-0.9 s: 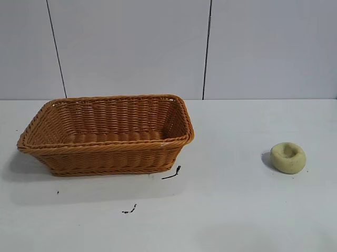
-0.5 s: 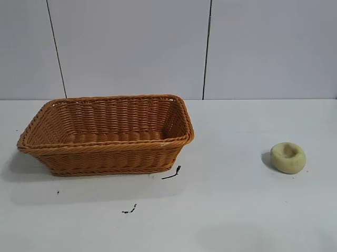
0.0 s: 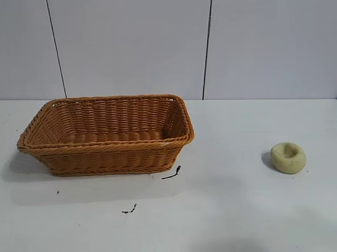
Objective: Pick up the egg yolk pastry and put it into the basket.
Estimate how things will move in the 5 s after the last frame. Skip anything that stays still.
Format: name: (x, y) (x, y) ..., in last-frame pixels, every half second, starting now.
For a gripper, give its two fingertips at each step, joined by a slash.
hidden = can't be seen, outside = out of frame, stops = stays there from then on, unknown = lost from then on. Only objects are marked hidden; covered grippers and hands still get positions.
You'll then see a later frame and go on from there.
pale yellow egg yolk pastry: (288, 157) (288, 157) (288, 157) (288, 158) (289, 158) (289, 158) (291, 115) (260, 70) (177, 71) (133, 115) (127, 135)
black robot gripper: outside outside (287, 121)/(336, 119) (279, 124)/(330, 121) (280, 143)/(320, 140) (281, 162)/(310, 158) (288, 123)/(306, 118) (258, 78)/(274, 70) (176, 79)/(191, 70) (132, 124)/(146, 114) (118, 135)/(155, 122)

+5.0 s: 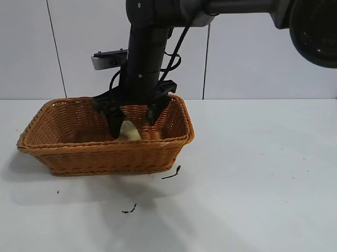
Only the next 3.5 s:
black robot gripper: (115, 139)/(152, 125) (156, 91)/(196, 84) (219, 66)/(260, 64) (262, 55)/(306, 56) outside outside outside outside

